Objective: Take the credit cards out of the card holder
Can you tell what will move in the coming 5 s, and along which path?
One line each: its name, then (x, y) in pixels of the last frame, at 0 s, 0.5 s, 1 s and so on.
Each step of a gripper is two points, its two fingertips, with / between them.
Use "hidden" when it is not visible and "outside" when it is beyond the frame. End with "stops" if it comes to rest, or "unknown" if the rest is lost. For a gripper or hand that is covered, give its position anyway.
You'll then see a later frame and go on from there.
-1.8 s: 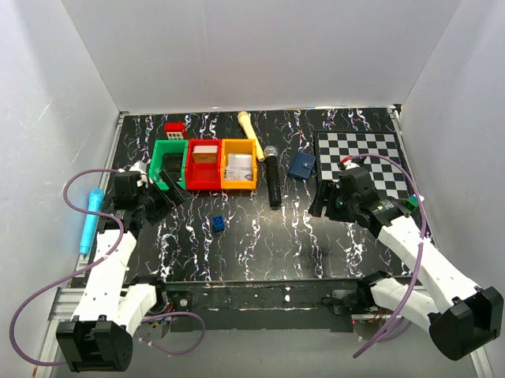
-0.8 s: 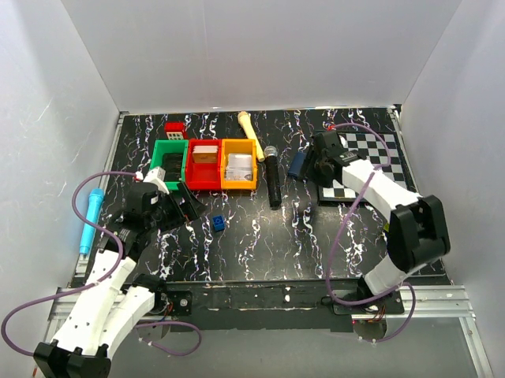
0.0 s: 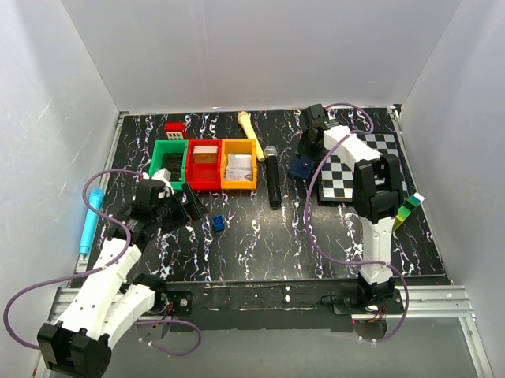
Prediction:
dark blue card holder: (301, 166) (301, 168) (300, 175) (297, 190) (294, 213) (292, 225) (288, 226) (285, 227) (282, 228) (278, 230) (272, 230)
robot's left gripper: (186, 221)/(208, 211) (187, 220)/(209, 210) (189, 218)/(210, 208) (191, 220)/(212, 211) (193, 221)/(214, 212) (211, 230)/(232, 225) (223, 238)/(245, 234) (223, 238)/(245, 234) (244, 232)/(266, 230) (253, 233)/(269, 232) (256, 240)/(261, 239)
robot's right gripper: (301, 157)/(316, 163) (300, 164)/(313, 168) (301, 172)/(313, 175) (298, 192)/(309, 194) (296, 215)/(307, 216) (293, 231)/(311, 231) (294, 230)/(309, 233) (287, 232)/(299, 233) (282, 232)/(299, 232) (286, 229)/(300, 230) (278, 232)/(289, 233)

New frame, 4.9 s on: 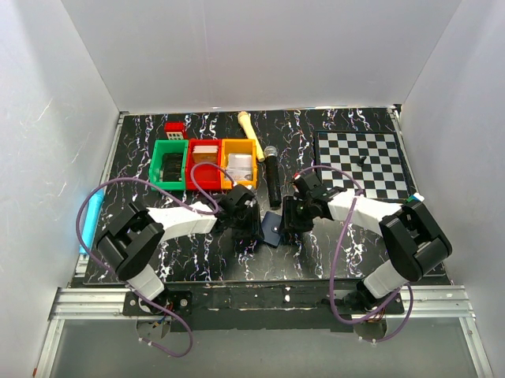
dark blue card holder: (273, 229) (267, 235) (263, 238) (263, 238) (262, 238) (261, 238) (261, 238) (261, 238) (264, 239) (270, 240) (267, 227)
robot's left gripper: (256, 238)/(263, 237) (248, 251)/(252, 251) (240, 243)/(249, 242) (247, 239)/(249, 238) (247, 239)/(249, 239) (247, 244)/(247, 244) (249, 244)/(249, 244) (248, 244)/(249, 244) (236, 244)/(250, 242) (235, 232)/(249, 230) (240, 223)/(256, 223)
robot's right gripper: (279, 230)/(291, 232) (272, 236)/(284, 236) (274, 234)/(287, 235) (269, 242)/(280, 245) (266, 242)/(276, 245) (266, 243)/(273, 245) (267, 243)/(271, 244) (268, 244)/(270, 245) (272, 243)/(274, 244) (277, 243)/(277, 243) (274, 230)/(274, 230)

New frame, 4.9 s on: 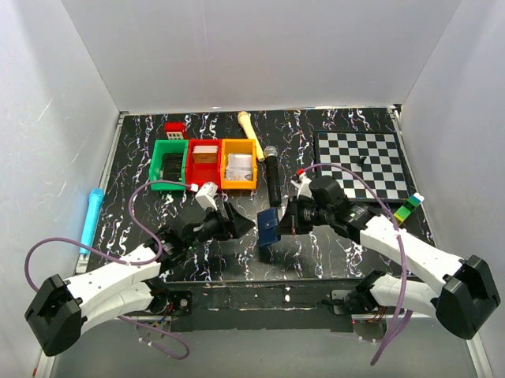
dark blue card holder: (268, 227) (261, 226) (253, 224) (250, 223) (249, 225) (247, 218) (248, 200) (248, 203) (250, 208) (250, 211) (251, 213)
robot's left gripper: (240, 223)/(254, 223) (237, 210)/(247, 213) (244, 217)/(248, 222) (245, 217)/(246, 220) (244, 218)/(244, 219) (243, 211)/(244, 212) (245, 195)/(247, 194) (241, 198)/(243, 196) (243, 202)/(245, 200) (244, 207)/(246, 205) (245, 210)/(247, 208)
robot's right gripper: (275, 231)/(275, 231) (269, 230)/(269, 230) (264, 229)/(264, 229) (263, 228)/(263, 228) (263, 229)/(263, 229) (267, 221)/(274, 216) (268, 210)/(286, 200) (264, 201)/(286, 191) (251, 209)/(272, 199) (249, 213)/(268, 203) (251, 213)/(264, 206)

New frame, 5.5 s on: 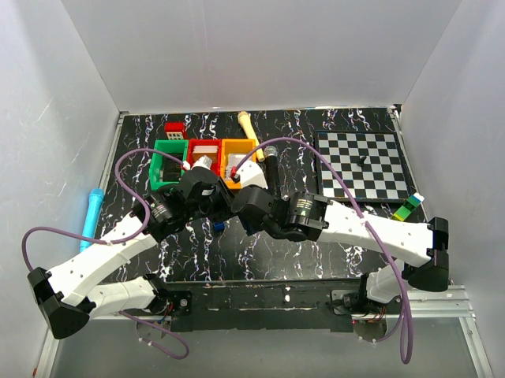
robot's right gripper: (252, 213)/(258, 209) (253, 212)/(255, 211) (254, 212)/(254, 212) (259, 211)/(259, 211) (263, 214)/(270, 211) (256, 218)/(270, 208) (257, 217)/(268, 208) (260, 213)/(266, 209) (260, 212)/(263, 210) (261, 211)/(261, 211) (277, 208)/(277, 208)

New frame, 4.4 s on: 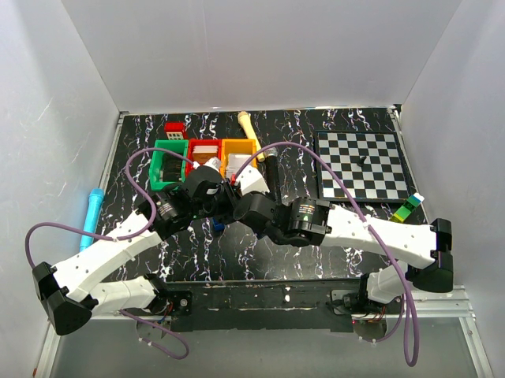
robot's right gripper: (261, 211)/(261, 211) (273, 208)/(273, 208) (275, 212)/(286, 205) (262, 219)/(273, 208) (261, 214)/(271, 204) (264, 206)/(269, 202) (266, 205)/(266, 205) (268, 207)/(268, 207) (263, 215)/(274, 205) (261, 214)/(270, 205) (260, 211)/(269, 203)

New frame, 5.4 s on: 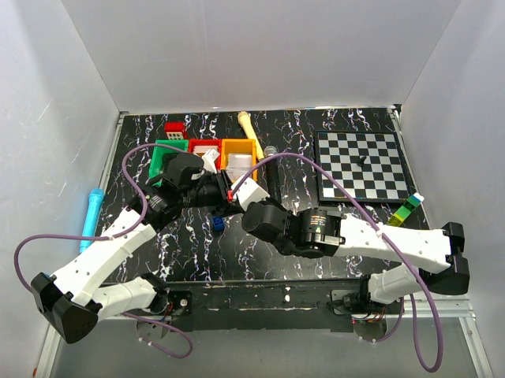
robot's right gripper: (262, 209)/(267, 204) (265, 207)/(265, 207) (266, 207)/(266, 207) (269, 204)/(269, 204) (266, 208)/(276, 200) (258, 216)/(269, 206) (253, 213)/(264, 203) (254, 209)/(261, 204) (254, 209)/(258, 206) (254, 209)/(255, 208) (254, 209)/(254, 209)

